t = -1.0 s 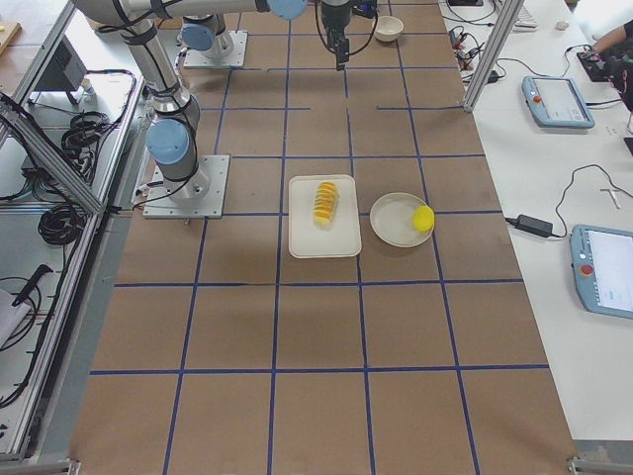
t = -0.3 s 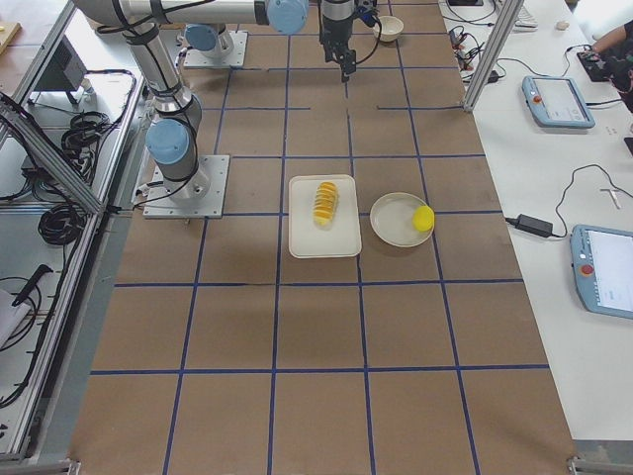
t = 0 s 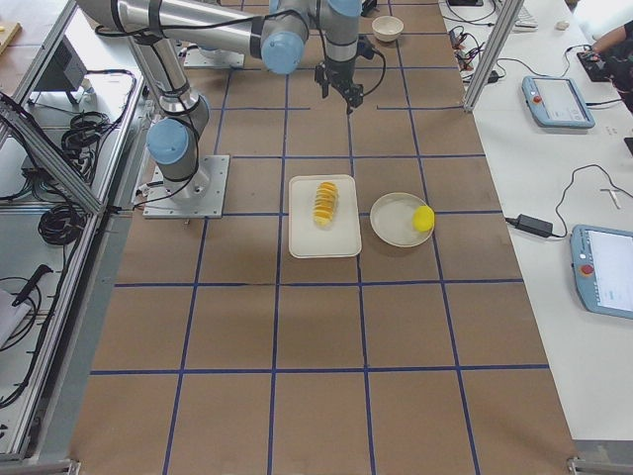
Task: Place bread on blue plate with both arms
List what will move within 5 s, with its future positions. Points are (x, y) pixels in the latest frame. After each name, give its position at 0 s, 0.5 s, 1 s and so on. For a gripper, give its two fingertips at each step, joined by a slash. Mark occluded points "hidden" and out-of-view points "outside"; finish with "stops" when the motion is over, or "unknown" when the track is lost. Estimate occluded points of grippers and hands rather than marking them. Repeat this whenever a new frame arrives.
striped yellow bread: (325, 203) (325, 203) (325, 203) (324, 201) (323, 196) (321, 171) (318, 146) (314, 122) (310, 97) (310, 91) (310, 91)
left gripper: (324, 97)/(349, 113) (322, 148)/(348, 160) (320, 195)/(346, 203) (321, 193)/(338, 200) (321, 188)/(332, 193) (319, 162)/(329, 167) (317, 136)/(326, 142) (315, 112)/(323, 118) (313, 87)/(320, 93) (313, 81)/(319, 87) (313, 81)/(319, 87)

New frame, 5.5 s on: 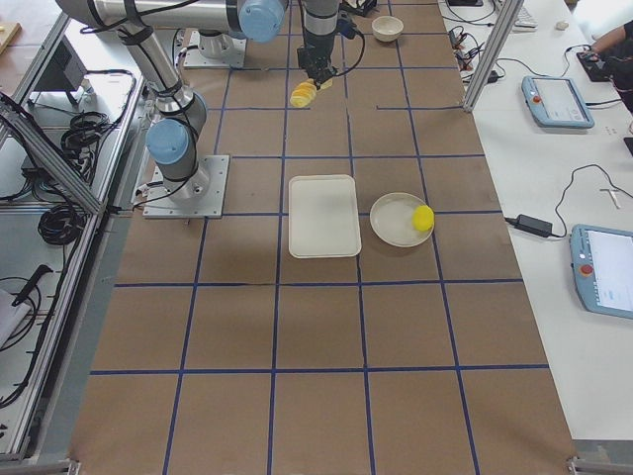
striped yellow bread: (310, 91) (310, 92) (311, 92) (311, 94) (317, 95) (328, 95) (341, 99) (353, 103) (362, 106) stops
blue plate: hidden hidden (349, 43) (351, 73) (352, 95) (352, 103) stops
left gripper: (313, 81)/(319, 87) (313, 82)/(320, 88) (314, 82)/(320, 89) (314, 84)/(321, 91) (320, 85)/(326, 92) (331, 86)/(338, 94) (341, 87)/(351, 96) (350, 88)/(364, 98) (350, 87)/(366, 100) (328, 82)/(342, 99) (315, 79)/(327, 99)
right gripper: outside outside (352, 24)/(355, 26) (354, 55)/(357, 57) (356, 74)/(358, 76) (357, 76)/(359, 79) outside outside outside outside outside

